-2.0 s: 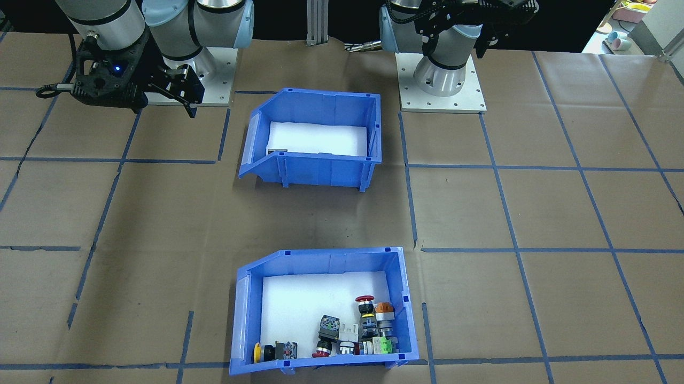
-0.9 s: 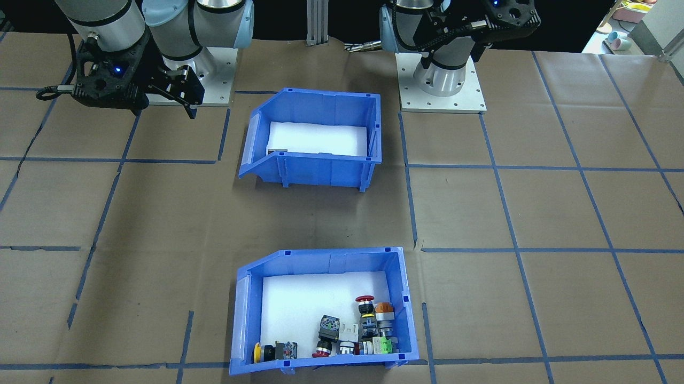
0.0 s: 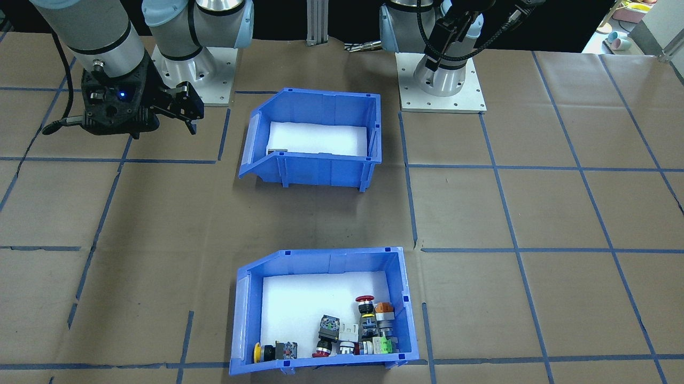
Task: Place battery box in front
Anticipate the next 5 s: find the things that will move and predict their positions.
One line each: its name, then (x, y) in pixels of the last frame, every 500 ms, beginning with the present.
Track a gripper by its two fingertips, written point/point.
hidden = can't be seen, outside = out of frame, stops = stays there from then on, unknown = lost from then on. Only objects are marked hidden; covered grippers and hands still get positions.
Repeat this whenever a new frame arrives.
blue bin with black batteries: (313, 140) (313, 140) (313, 140) (313, 140) (313, 140) (313, 140) (313, 140) (313, 140) (316, 141) (338, 150) (359, 159)
blue bin with push buttons: (324, 309) (324, 309) (324, 309) (324, 309) (324, 309) (324, 309) (321, 308) (314, 307) (299, 304) (224, 297) (149, 289)
robot's left gripper: (457, 40)/(432, 67) (420, 35)/(411, 64) (393, 40)/(394, 69) (377, 55)/(379, 83) (360, 73)/(360, 100) (345, 77)/(344, 104) (335, 85)/(335, 111) (334, 96)/(334, 116) (329, 108)/(329, 110) (329, 105)/(329, 105) (363, 107)/(363, 107)
robot's right gripper: (192, 130)/(140, 135) (196, 150)/(147, 174) (247, 185)/(213, 226) (313, 196)/(296, 241) (347, 213)/(339, 256) (347, 231)/(343, 273) (342, 247)/(341, 269) (341, 255)/(341, 260) (325, 258)/(325, 262) (248, 265)/(247, 270) (160, 252)/(159, 256)

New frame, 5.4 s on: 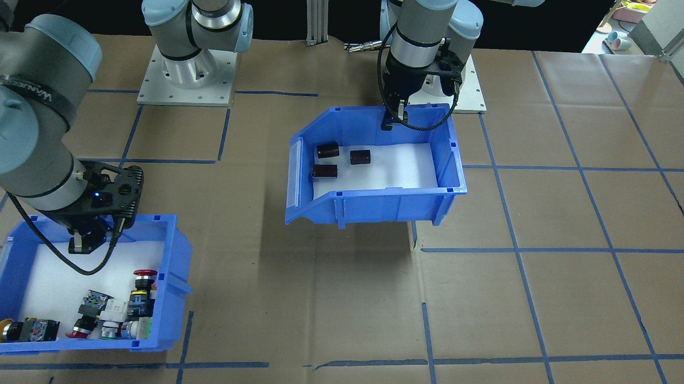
blue bin with black batteries: (376, 166) (337, 235) (299, 304) (297, 311) stops
blue bin with push buttons: (91, 284) (83, 248) (76, 213) (80, 202) (85, 193) (123, 178) (173, 170) (223, 163) (256, 159) (269, 159) (280, 159)
robot's left gripper: (386, 129)/(386, 129) (365, 197)/(365, 197) (316, 255)/(316, 255) (310, 265)/(310, 266) (314, 255)/(317, 280) (338, 227)/(335, 270) (422, 170)/(389, 201) (490, 113)/(443, 124) (497, 88)/(446, 81) (498, 79)/(446, 72) (488, 79)/(437, 75)
robot's right gripper: (114, 229)/(114, 233) (91, 191)/(90, 195) (95, 165)/(94, 169) (92, 161)/(91, 165) (104, 148)/(103, 152) (141, 137)/(140, 141) (194, 130)/(193, 133) (245, 122)/(244, 125) (285, 122)/(285, 125) (292, 123)/(292, 127) (296, 113)/(296, 126)

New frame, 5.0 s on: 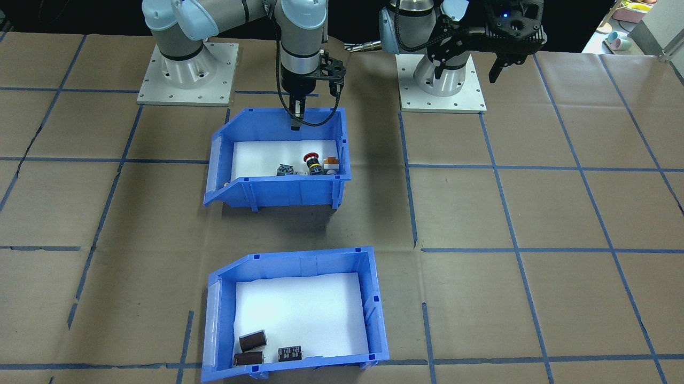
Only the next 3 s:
robot's left gripper: (490, 79)/(439, 75) (474, 74)/(423, 70) (472, 74)/(421, 70) (472, 78)/(421, 71) (479, 80)/(428, 72) (489, 79)/(438, 72) (492, 71)/(440, 65)
robot's right gripper: (296, 115)/(296, 124) (293, 101)/(291, 128) (266, 103)/(252, 133) (211, 126)/(176, 153) (178, 138)/(124, 148) (166, 127)/(113, 122) (170, 131)/(117, 125)

